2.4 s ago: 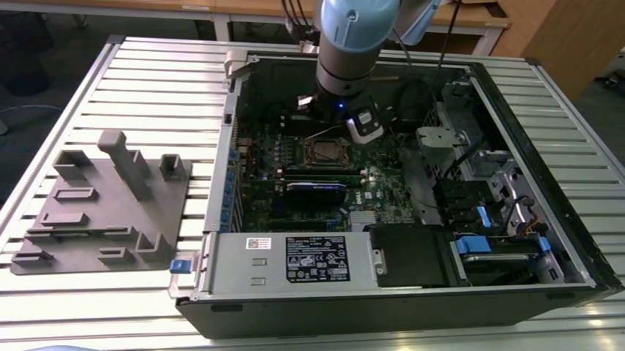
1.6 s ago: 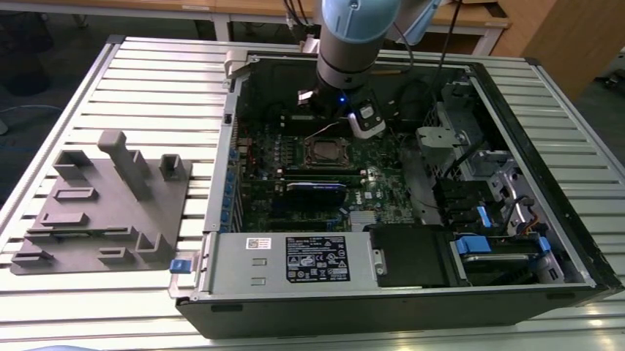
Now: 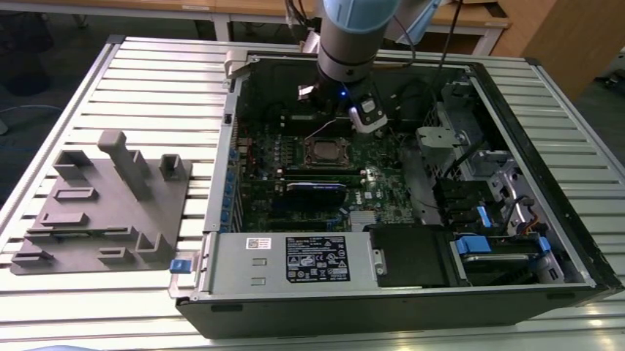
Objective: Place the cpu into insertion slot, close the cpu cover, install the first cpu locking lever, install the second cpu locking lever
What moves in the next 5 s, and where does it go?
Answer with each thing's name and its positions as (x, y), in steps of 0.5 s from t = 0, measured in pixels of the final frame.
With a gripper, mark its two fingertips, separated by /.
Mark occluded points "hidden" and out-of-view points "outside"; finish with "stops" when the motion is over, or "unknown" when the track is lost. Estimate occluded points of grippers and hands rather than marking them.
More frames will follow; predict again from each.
gripper: (330, 117)/(330, 117) (330, 120)/(330, 120) (327, 120)/(327, 120) (318, 120)/(318, 120) (317, 120)/(316, 120) (318, 121)/(317, 121) (319, 121)/(319, 121) (322, 121)/(322, 121) stops

